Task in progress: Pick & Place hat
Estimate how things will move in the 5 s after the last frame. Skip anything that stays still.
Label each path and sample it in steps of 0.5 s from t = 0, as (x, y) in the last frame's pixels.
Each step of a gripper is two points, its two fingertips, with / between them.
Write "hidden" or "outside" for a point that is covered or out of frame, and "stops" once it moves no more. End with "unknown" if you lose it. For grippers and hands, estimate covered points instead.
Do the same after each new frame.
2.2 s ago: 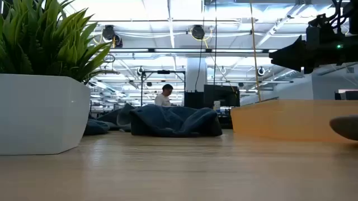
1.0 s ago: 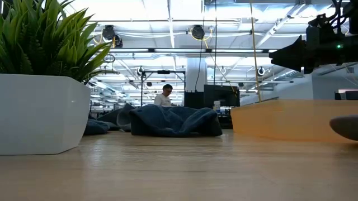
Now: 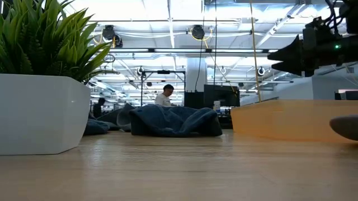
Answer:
robot's right gripper: (268, 55)/(272, 64) (264, 52)/(271, 59) (265, 44)/(276, 49) (261, 34)/(272, 38) (256, 18)/(267, 23) (259, 21)/(272, 30) (259, 17)/(271, 33) (277, 26)/(293, 42) (281, 36)/(299, 49) (286, 1)/(303, 28) outside

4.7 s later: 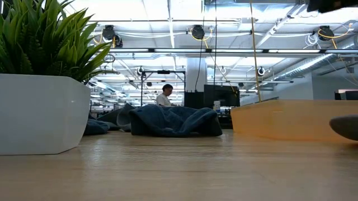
dark blue baseball cap: hidden hidden hidden hidden hidden hidden hidden hidden (309, 41) (276, 29) (244, 14)
robot's right gripper: outside/(312, 6) outside outside outside outside outside outside outside outside outside outside

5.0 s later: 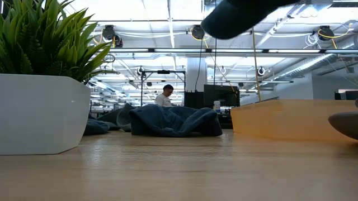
dark blue baseball cap: (244, 14) (243, 15) (238, 12) (239, 12) (244, 13) (253, 17) (260, 24) (256, 33) (262, 49) (270, 68) (278, 83)
robot's right gripper: outside outside outside outside outside outside outside outside (260, 20)/(260, 20) (270, 38)/(270, 38) (271, 50)/(272, 51)

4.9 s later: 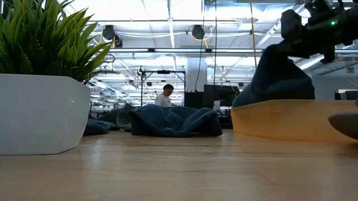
dark blue baseball cap: (277, 83) (280, 87) (299, 106) stops
robot's right gripper: (272, 51)/(272, 51) (268, 46)/(277, 50) (272, 36)/(282, 36) (278, 48)/(279, 47) (280, 57)/(281, 57) (270, 69)/(270, 69) (244, 64)/(244, 64) (230, 69)/(230, 69) (246, 78)/(246, 78) (293, 79)/(293, 79) (330, 109)/(330, 109)

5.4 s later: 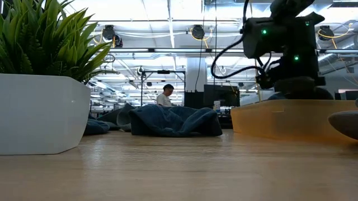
robot's left gripper: (88, 40)/(83, 29) (88, 40)/(83, 29) (88, 39)/(83, 29) (88, 39)/(83, 29) (88, 39)/(83, 29) (88, 39)/(83, 27) (88, 39)/(83, 27) (88, 39)/(84, 27) (89, 28)/(86, 17) (96, 12)/outside (102, 11)/outside
robot's right gripper: (307, 124)/(307, 124) (272, 113)/(272, 113) (290, 87)/(290, 87) (310, 117)/(310, 117) (300, 85)/(300, 85) (260, 60)/(260, 60) (232, 45)/(236, 47) (211, 20)/(214, 34) (216, 11)/(217, 26) (216, 9)/(217, 24) (223, 1)/(226, 15)

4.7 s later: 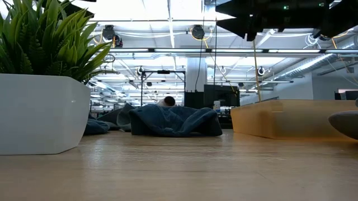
blue denim baseball cap: (175, 121) (175, 121) (175, 121) (175, 121) (175, 121) (175, 121) (176, 121) (178, 121) (174, 97) (167, 56) (161, 21)
robot's left gripper: (98, 14)/outside (103, 12)/outside (111, 30)/(119, 16) (119, 53)/(129, 44) (121, 80)/(136, 68) (139, 102)/(153, 94) (140, 119)/(155, 113) (146, 116)/(146, 116) (146, 88)/(146, 88) (147, 21)/(147, 21) (132, 13)/(131, 13)
robot's right gripper: (216, 9)/(218, 22) (228, 0)/(230, 13) outside/(232, 3) outside outside outside outside outside outside outside outside

